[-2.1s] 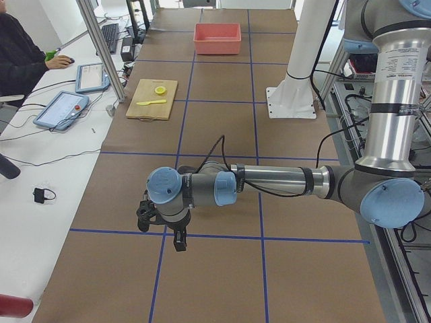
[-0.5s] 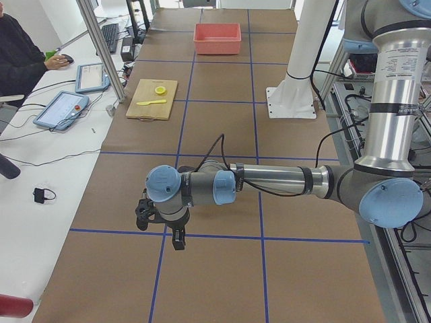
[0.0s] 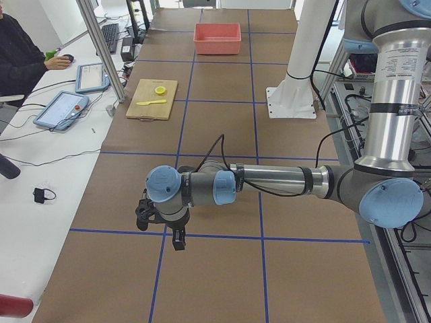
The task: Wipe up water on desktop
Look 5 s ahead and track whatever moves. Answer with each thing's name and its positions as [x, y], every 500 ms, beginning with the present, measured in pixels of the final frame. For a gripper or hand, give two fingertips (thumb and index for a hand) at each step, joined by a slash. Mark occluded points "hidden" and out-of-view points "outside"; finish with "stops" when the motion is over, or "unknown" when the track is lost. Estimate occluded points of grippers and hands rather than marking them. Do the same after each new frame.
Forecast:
robot's left gripper: [182, 244]/[183, 218] [182, 243]/[183, 218] [179, 239]/[181, 213] [173, 225]/[177, 200] [167, 201]/[169, 177] [170, 190]/[171, 167] [178, 177]/[178, 155] [177, 188]/[177, 167] [179, 188]/[180, 167] [180, 185]/[182, 165] [181, 180]/[182, 170]

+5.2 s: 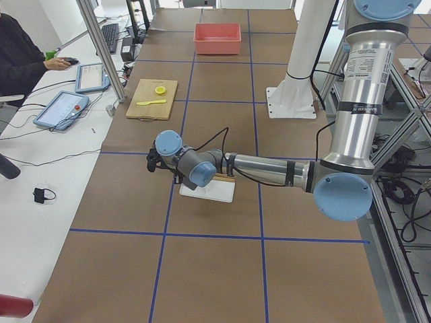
dark grey cloth: [191, 178] hidden hidden hidden hidden [168, 100] [178, 88] [187, 76] [192, 70] [195, 67] [198, 69]
human hand: [65, 59]/[71, 63] [56, 58]/[63, 62] [47, 57]/[55, 61] outside outside outside outside outside outside outside outside
robot's left gripper: [182, 177]/[182, 172] [184, 170]/[184, 170] [179, 159]/[179, 159] [168, 137]/[168, 137] [155, 108]/[155, 107] [160, 86]/[160, 86] [171, 77]/[171, 76] [184, 66]/[183, 66] [188, 59]/[188, 59] [192, 55]/[191, 54] [195, 56]/[195, 56]
robot's right gripper: [207, 6]/[208, 2] [207, 6]/[208, 2] [207, 6]/[207, 1] [204, 1]/outside [199, 4]/[195, 1] [197, 17]/[191, 14] [199, 36]/[191, 32] [209, 56]/[199, 50] [214, 62]/[204, 56] [215, 65]/[206, 60] [215, 66]/[206, 60]

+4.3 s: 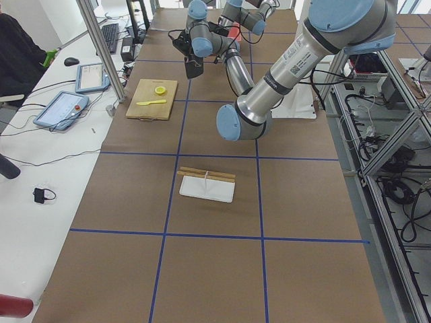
dark grey cloth: [194, 67] [197, 68] [200, 70] [202, 71] [203, 69] [203, 68] [204, 70] [204, 71] hidden hidden hidden
robot's left gripper: [190, 56]/[189, 56] [194, 55]/[194, 55] [196, 59]/[195, 58] [198, 59]/[198, 59] [199, 58]/[199, 57] [200, 58]/[200, 57] [199, 60]/[199, 60] [201, 63]/[197, 58] [203, 73]/[192, 59] [193, 87]/[186, 72] [189, 106]/[185, 90]
robot's right gripper: [215, 65]/[205, 59] [215, 66]/[206, 60] [215, 65]/[206, 60] [214, 65]/[205, 59] [214, 65]/[205, 59] [213, 65]/[206, 61] [209, 64]/[209, 64] [209, 64]/[209, 64] [208, 63]/[208, 63] [202, 54]/[202, 54] [201, 49]/[200, 49]

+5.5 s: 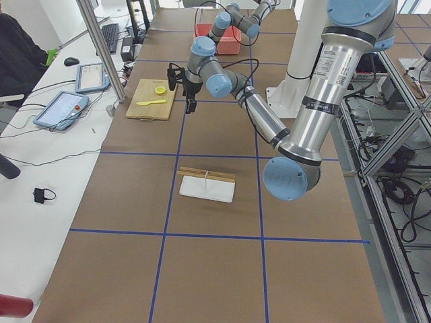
dark grey cloth: hidden hidden hidden hidden hidden hidden hidden hidden hidden [226, 67] [218, 55]
robot's left gripper: [187, 113]/[185, 97] [187, 116]/[184, 100] [186, 118]/[183, 102] [184, 119]/[181, 103] [184, 120]/[180, 104] [184, 120]/[181, 104] [184, 121]/[181, 105] [184, 122]/[180, 106] [183, 124]/[179, 108] stops
robot's right gripper: [206, 57]/[206, 57] [213, 68]/[213, 68] [223, 79]/[223, 79] [237, 83]/[236, 82] [239, 81]/[239, 80] [223, 80]/[223, 80] [206, 69]/[206, 69] [198, 60]/[198, 60] [207, 65]/[207, 65] [228, 64]/[228, 64] [234, 62]/[234, 61]

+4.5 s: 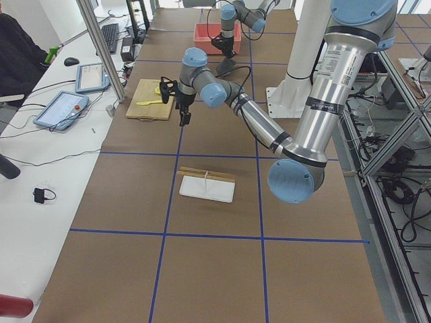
dark grey cloth: [226, 67] [218, 54] [210, 42] [210, 30] [212, 27] [214, 35] [215, 40] stops
robot's left gripper: [181, 126]/[178, 110] [181, 126]/[177, 110] [181, 126]/[178, 110] [182, 125]/[178, 109] [182, 125]/[178, 109] [182, 124]/[178, 109] [182, 128]/[181, 112] [182, 172]/[187, 153] [191, 228]/[196, 204] [203, 247]/[205, 220] [198, 246]/[200, 219]
robot's right gripper: [229, 64]/[228, 64] [234, 61]/[234, 61] [216, 41]/[216, 40] [209, 20]/[209, 20] [217, 22]/[217, 22] [218, 24]/[218, 23] [216, 22]/[217, 15] [216, 17]/[215, 10] [215, 14]/[216, 8] [215, 11]/[216, 5] [215, 9]/[218, 4]

